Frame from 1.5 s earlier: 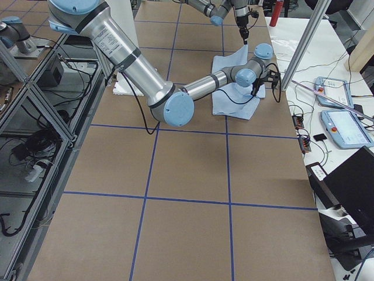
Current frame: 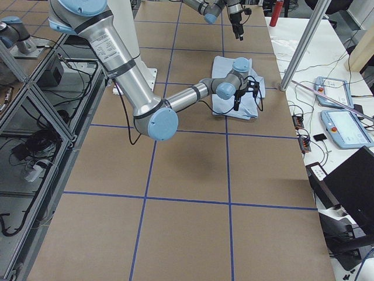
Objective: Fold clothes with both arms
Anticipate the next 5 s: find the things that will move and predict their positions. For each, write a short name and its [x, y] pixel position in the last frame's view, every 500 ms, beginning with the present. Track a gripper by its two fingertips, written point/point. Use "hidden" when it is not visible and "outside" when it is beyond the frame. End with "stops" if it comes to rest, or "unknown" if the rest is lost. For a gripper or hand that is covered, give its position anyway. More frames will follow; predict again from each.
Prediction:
light blue shirt: [237, 88] [237, 88] [237, 88] [237, 88] [236, 88] [234, 90] [232, 92] [214, 101] [195, 105] [177, 106] [175, 107]
robot's left gripper: [238, 40]/[241, 41] [236, 38]/[240, 40] [236, 38]/[240, 39] [236, 38]/[240, 40] [236, 38]/[240, 39] [236, 38]/[240, 39] [235, 37]/[238, 38] [233, 36]/[237, 37] [229, 35]/[232, 35] [222, 36]/[224, 37] [210, 51]/[211, 53]
robot's right gripper: [239, 98]/[237, 110] [223, 103]/[221, 114] [220, 109]/[220, 115] [222, 110]/[221, 115] [220, 110]/[219, 114] [221, 111]/[221, 111] [208, 114]/[208, 114] [178, 114]/[178, 114] [144, 103]/[144, 103] [136, 93]/[136, 96] [163, 83]/[163, 96]

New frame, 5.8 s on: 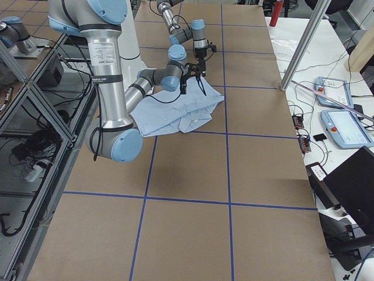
light blue shirt: [175, 107] [175, 107] [175, 107] [175, 107] [178, 106] [186, 103] [199, 98] [208, 94] [211, 94] stops
robot's left gripper: [203, 74]/[204, 77] [203, 78]/[204, 80] [203, 77]/[204, 80] [203, 79]/[203, 80] [204, 79]/[204, 79] [216, 75]/[216, 75] [235, 74]/[235, 74] [247, 73]/[247, 73] [253, 75]/[253, 75] [248, 66]/[248, 68] [235, 44]/[235, 47]
robot's right gripper: [185, 80]/[185, 93] [187, 79]/[186, 93] [187, 79]/[186, 93] [187, 79]/[186, 93] [188, 80]/[187, 93] [190, 80]/[189, 93] [192, 80]/[191, 93] [194, 80]/[193, 94] [196, 79]/[195, 92] [200, 78]/[199, 91] [199, 75]/[198, 87]

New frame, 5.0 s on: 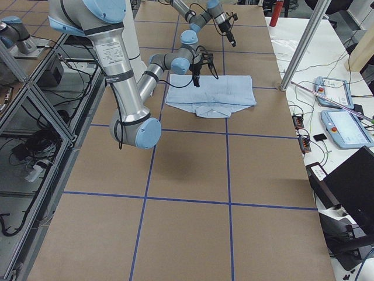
robot's left gripper: [235, 46]/[235, 49] [235, 25]/[235, 27] [237, 16]/[238, 17] [236, 11]/[236, 11] [235, 9]/[235, 9] [233, 13]/[232, 13] [228, 19]/[228, 20] [220, 31]/[220, 33] [215, 37]/[215, 38] stops
robot's right gripper: [199, 75]/[198, 87] [197, 75]/[198, 86] [201, 74]/[202, 85] [201, 75]/[202, 86] [201, 75]/[202, 86] [198, 78]/[199, 88] [188, 83]/[190, 93] [181, 88]/[183, 97] [176, 92]/[178, 100] [175, 95]/[178, 103] [175, 97]/[178, 104]

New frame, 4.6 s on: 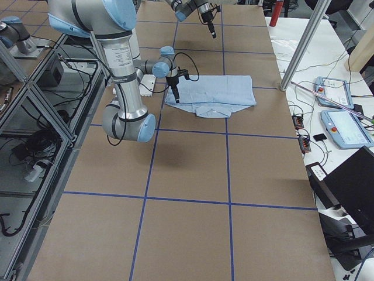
robot's left gripper: [215, 38]/[215, 39] [215, 38]/[215, 39] [216, 40]/[216, 41] [216, 41]/[216, 42] [217, 42]/[217, 43] [217, 42]/[216, 43] [217, 46]/[216, 47] [218, 46]/[217, 47] [218, 48]/[217, 49] [206, 58]/[206, 59] [188, 65]/[189, 66]
robot's right gripper: [175, 96]/[178, 103] [175, 97]/[178, 104] [181, 99]/[184, 105] [182, 106]/[185, 112] [178, 113]/[181, 120] [180, 105]/[184, 112] [191, 91]/[194, 99] [200, 96]/[204, 103] [204, 97]/[209, 104] [199, 91]/[203, 101] [194, 88]/[197, 99]

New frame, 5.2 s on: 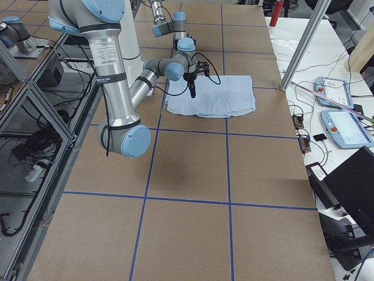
robot's left gripper: [180, 68]/[182, 69] [170, 74]/[171, 77] [169, 76]/[171, 79] [171, 77]/[172, 79] [173, 77]/[174, 79] [173, 77]/[174, 79] [173, 78]/[174, 80] [174, 78]/[174, 78] [176, 77]/[176, 77] stops
robot's right gripper: [191, 86]/[193, 98] [190, 86]/[191, 97] [190, 86]/[192, 97] [190, 86]/[192, 98] [190, 86]/[192, 98] [190, 87]/[192, 98] [190, 87]/[192, 98] [189, 85]/[189, 97] [183, 82]/[178, 92] [181, 89]/[172, 97] [177, 95]/[167, 102]

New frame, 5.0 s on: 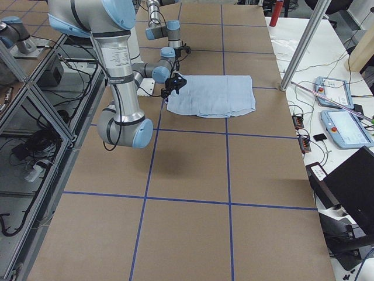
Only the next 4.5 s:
robot's right gripper: [177, 95]/[167, 101] [172, 96]/[163, 103] [171, 97]/[162, 103] [171, 99]/[163, 104] [169, 101]/[165, 104] [167, 102]/[167, 102] [168, 102]/[168, 102] [170, 99]/[170, 99] stops

